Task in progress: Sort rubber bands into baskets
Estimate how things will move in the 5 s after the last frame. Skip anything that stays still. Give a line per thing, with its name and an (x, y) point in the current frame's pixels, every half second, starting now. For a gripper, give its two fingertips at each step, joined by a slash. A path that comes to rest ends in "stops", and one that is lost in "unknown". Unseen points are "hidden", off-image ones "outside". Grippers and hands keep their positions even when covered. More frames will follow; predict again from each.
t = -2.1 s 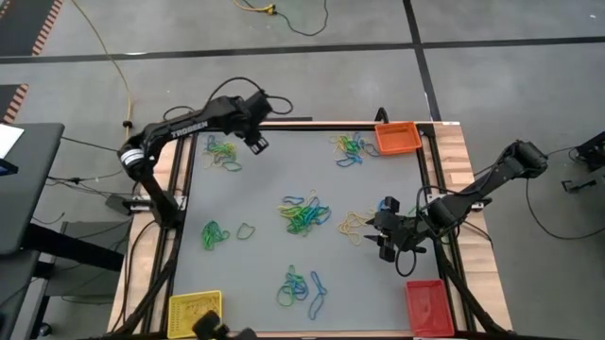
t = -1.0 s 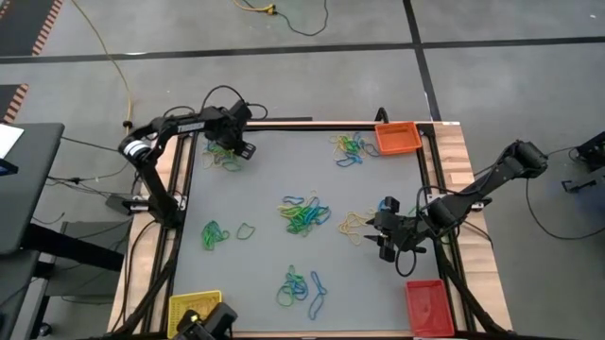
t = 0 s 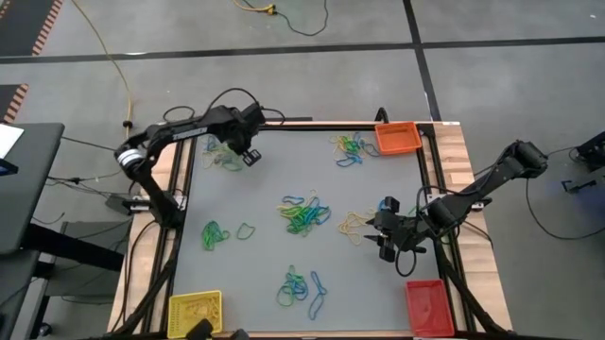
green rubber band: (224, 150) (216, 153) (244, 186) (248, 191) (248, 191) (248, 191) (248, 191) (248, 191) (248, 191) (248, 191) hidden
yellow rubber band: (222, 154) (214, 153) hidden hidden hidden hidden hidden hidden hidden hidden (200, 312)
robot's left gripper: (241, 149)/(241, 149) (226, 132)/(226, 132) (212, 155)/(212, 155) (211, 207)/(211, 207) (192, 259)/(192, 259) (183, 297)/(183, 297) (186, 307)/(186, 307) (193, 311)/(193, 311) (196, 307)/(196, 315) (231, 255)/(233, 266) (275, 194)/(279, 203)

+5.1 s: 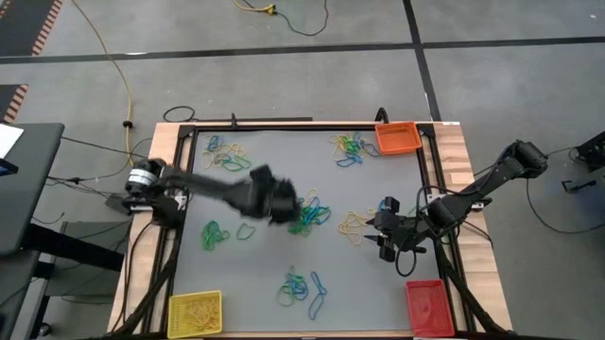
robot's left gripper: (278, 182)/(282, 191) (253, 153)/(259, 159) (234, 156)/(241, 161) (208, 165)/(215, 168) (211, 172)/(218, 174) (211, 166)/(219, 168) (213, 163)/(220, 164) (209, 165)/(215, 166) (213, 164)/(219, 165) (209, 163)/(215, 165) (209, 167)/(214, 169)

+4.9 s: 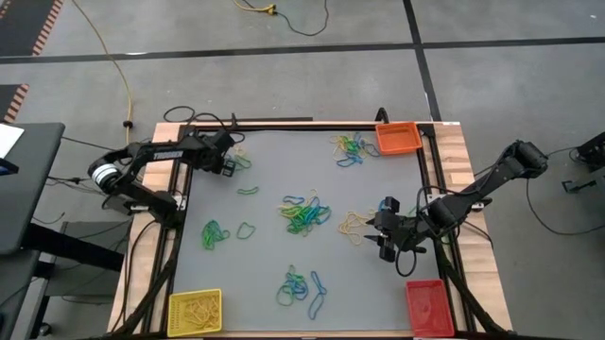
robot's left gripper: (209, 167)/(214, 169) (209, 166)/(215, 168) (208, 165)/(214, 167) (210, 165)/(216, 167) (214, 166)/(220, 168) (221, 168)/(221, 168) (224, 161)/(224, 161) (216, 157)/(216, 157) (227, 154)/(227, 154) (225, 205)/(225, 205) (201, 258)/(201, 258)

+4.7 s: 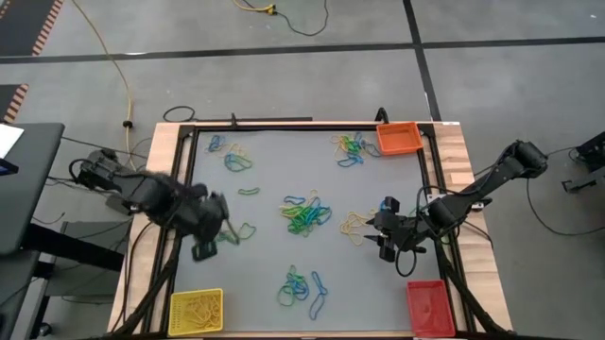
robot's left gripper: (217, 229)/(217, 229) (194, 280)/(194, 280) (181, 306)/(181, 306) (190, 312)/(190, 312) (190, 305)/(190, 309) (201, 296)/(200, 309) (224, 279)/(224, 292) (254, 254)/(254, 266) (292, 233)/(294, 245) (299, 224)/(300, 236) (300, 226)/(301, 238)

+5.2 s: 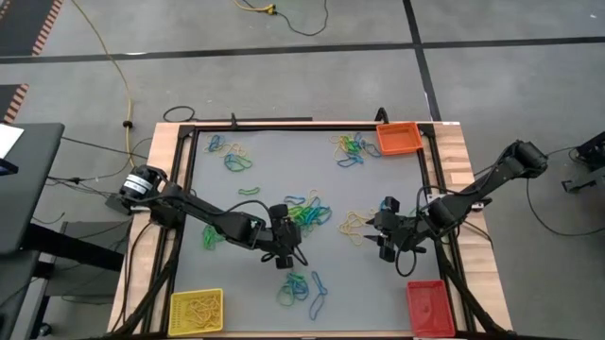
green rubber band: (291, 212) (291, 212) (291, 212) (291, 212) hidden hidden hidden (273, 214) stops
robot's left gripper: (300, 230)/(301, 241) (288, 222)/(290, 233) (283, 213)/(285, 221) (285, 214)/(285, 215) (287, 211)/(287, 211) (288, 188)/(288, 188) (272, 188)/(272, 188) (240, 246)/(240, 246) (201, 290)/(201, 290) (191, 297)/(191, 297) (194, 301)/(194, 301)

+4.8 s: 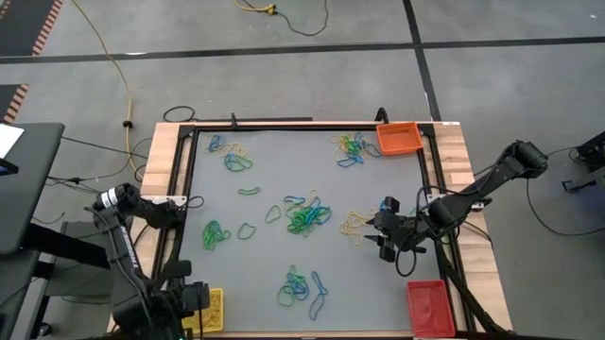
robot's left gripper: (195, 299)/(195, 299) (191, 302)/(191, 303) (197, 306)/(197, 314) (245, 248)/(247, 258) (284, 177)/(288, 186) (268, 140)/(273, 147) (246, 144)/(252, 149) (236, 148)/(242, 152) (237, 153)/(243, 156) (242, 150)/(242, 150) (243, 142)/(243, 142)

